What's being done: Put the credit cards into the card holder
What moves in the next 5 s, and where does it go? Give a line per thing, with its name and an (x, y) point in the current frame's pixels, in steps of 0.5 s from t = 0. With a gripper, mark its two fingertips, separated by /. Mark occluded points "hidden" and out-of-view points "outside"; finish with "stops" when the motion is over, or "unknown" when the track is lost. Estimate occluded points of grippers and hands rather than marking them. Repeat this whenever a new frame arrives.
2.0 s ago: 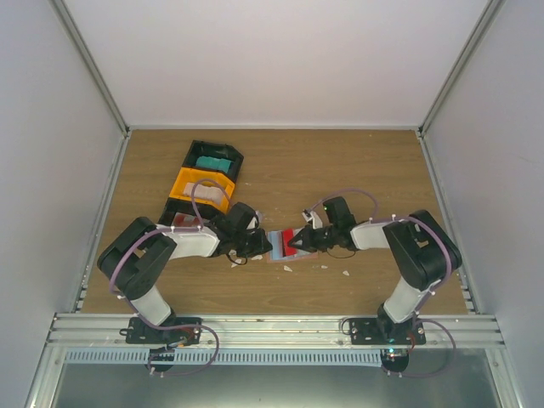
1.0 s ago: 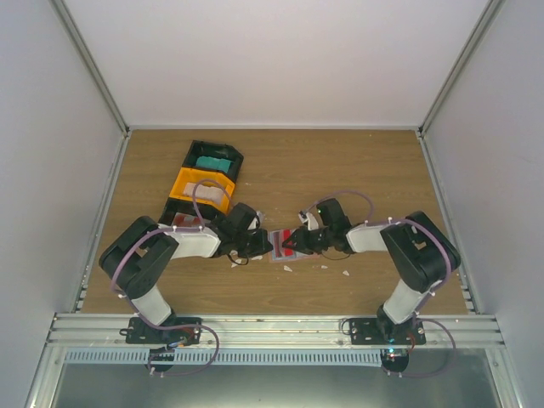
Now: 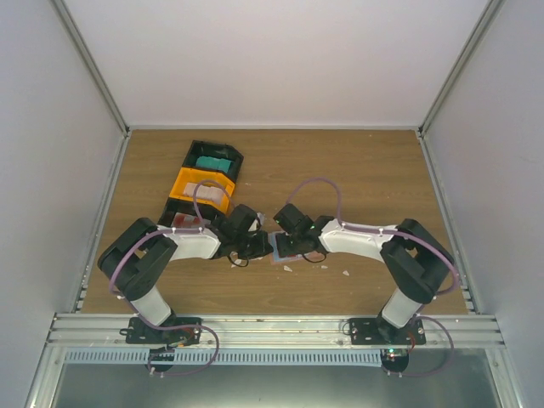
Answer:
robot's left gripper: (271, 250)/(272, 250) (271, 251)/(272, 251) (270, 250)/(274, 249) (277, 249)/(284, 248) (284, 249)/(289, 248) (286, 250)/(288, 249) (286, 250)/(288, 249) (286, 249)/(289, 249) (286, 251)/(290, 250) (289, 250)/(289, 250) (285, 252)/(285, 252)
robot's right gripper: (278, 247)/(292, 244) (287, 245)/(288, 244) (288, 243)/(289, 243) (290, 241)/(290, 241) (291, 243)/(292, 243) (291, 243)/(296, 243) (294, 242)/(307, 242) (289, 243)/(300, 243) (287, 243)/(298, 244) (293, 238)/(308, 240) (302, 244)/(316, 243)

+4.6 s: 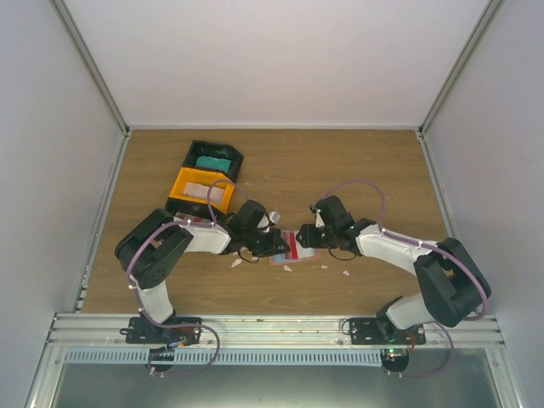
robot's left gripper: (289, 250)/(289, 250) (283, 253)/(286, 252) (292, 245)/(303, 241) (299, 249)/(311, 246) (295, 236)/(309, 236) (233, 208)/(255, 204) (212, 228)/(231, 226) (213, 223)/(231, 223) (195, 217)/(211, 215) (199, 222)/(213, 219) (210, 224)/(220, 222)
robot's right gripper: (297, 237)/(312, 238) (301, 244)/(316, 243) (302, 244)/(316, 243) (315, 233)/(329, 235) (310, 233)/(322, 233) (285, 234)/(298, 232) (278, 239)/(291, 236) (277, 240)/(290, 237) (276, 241)/(289, 238) (272, 245)/(284, 241) (269, 245)/(281, 241)

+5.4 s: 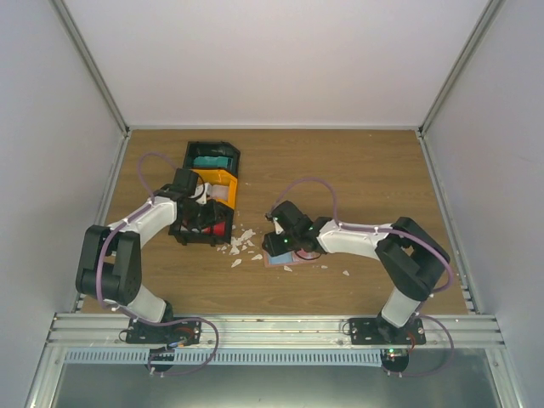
robot's left gripper: (217, 222)/(225, 219) (202, 221)/(215, 217) (197, 224)/(213, 219) (197, 225)/(213, 221) (207, 225)/(218, 222) (212, 219)/(221, 216) (195, 225)/(214, 220) (202, 223)/(214, 220) (210, 219)/(219, 217) (212, 227)/(222, 223) (212, 228)/(225, 224)
robot's right gripper: (263, 247)/(275, 243) (233, 238)/(243, 233) (219, 251)/(228, 245) (225, 237)/(237, 232) (220, 236)/(229, 232) (220, 236)/(228, 233) (220, 237)/(228, 233) (219, 237)/(227, 234) (218, 237)/(227, 234) (219, 237)/(228, 234) (229, 240)/(238, 237)

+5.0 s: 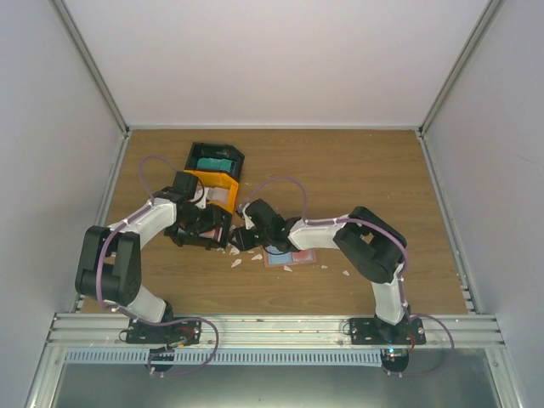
red and white credit card: (216, 229) (215, 229) (217, 229) (218, 229) (218, 228) (219, 227) (217, 224) (221, 212) (245, 203) (265, 207) (269, 209)
robot's left gripper: (213, 228)/(226, 224) (220, 229)/(228, 226) (221, 228)/(226, 226) (220, 228)/(227, 226) (221, 228)/(224, 227) (220, 227)/(220, 227) (217, 225)/(217, 225) (211, 207)/(212, 207) (238, 202)/(238, 201) (256, 205)/(256, 204) (264, 214)/(266, 212)
robot's right gripper: (229, 240)/(238, 237) (233, 239)/(242, 236) (236, 240)/(245, 237) (237, 240)/(246, 237) (237, 240)/(246, 237) (237, 240)/(246, 237) (237, 240)/(246, 237) (252, 221)/(263, 218) (268, 210)/(277, 209) (270, 206)/(275, 208) (273, 205)/(274, 206)

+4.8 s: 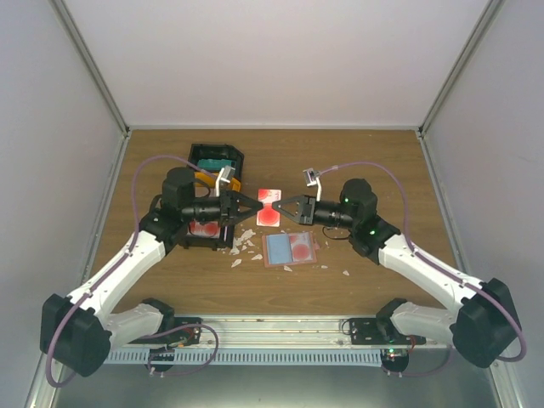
red and white credit card: (269, 207) (269, 211) (278, 229) (284, 244) (285, 245) (288, 247) (289, 247) (296, 247) stops
robot's left gripper: (260, 209)/(262, 206) (265, 216)/(266, 215) (267, 223)/(268, 223) (285, 250)/(286, 249) (288, 248)/(288, 247) (289, 252)/(289, 252) (291, 252)/(292, 251) (296, 253)/(300, 251) (295, 254)/(295, 254) stops
robot's right gripper: (273, 205)/(274, 205) (274, 209)/(274, 209) (291, 214)/(305, 216) (311, 246)/(330, 245) (308, 251)/(325, 249) (309, 248)/(321, 248) (309, 247)/(318, 247) (308, 246)/(317, 246) (308, 246)/(317, 246) (307, 248)/(318, 248) (309, 253)/(318, 253)

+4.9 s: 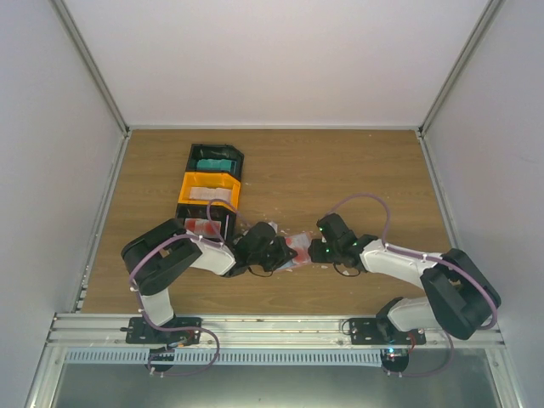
pink card holder with clear sleeves: (288, 253) (288, 253) (286, 253) (284, 252) (283, 252) (282, 252) (281, 252) (281, 252) (279, 252) (272, 252) (266, 253)
red and white credit card: (299, 249) (299, 249) (297, 249) (296, 249) (294, 249) (293, 248) (292, 248) (292, 248) (290, 249) (284, 252) (277, 254)
red and white credit card: (293, 250) (294, 250) (291, 250) (289, 250) (287, 250) (287, 249) (289, 249) (290, 249) (289, 250) (283, 252) (277, 254)
robot's left gripper: (295, 254)/(295, 254) (296, 254)/(297, 254) (293, 254)/(293, 254) (290, 254)/(290, 254) (286, 255)/(286, 254) (288, 253)/(288, 253) (292, 252)/(292, 252) (291, 253)/(292, 252) (285, 260)/(294, 255) (272, 262)/(287, 255) (264, 260)/(283, 252)
robot's right gripper: (309, 252)/(319, 252) (310, 253)/(317, 254) (309, 254)/(315, 254) (306, 254)/(312, 254) (303, 254)/(309, 254) (302, 254)/(308, 254) (301, 253)/(307, 253) (301, 253)/(307, 253) (301, 253)/(307, 253) (305, 256)/(314, 256) (297, 253)/(311, 253)

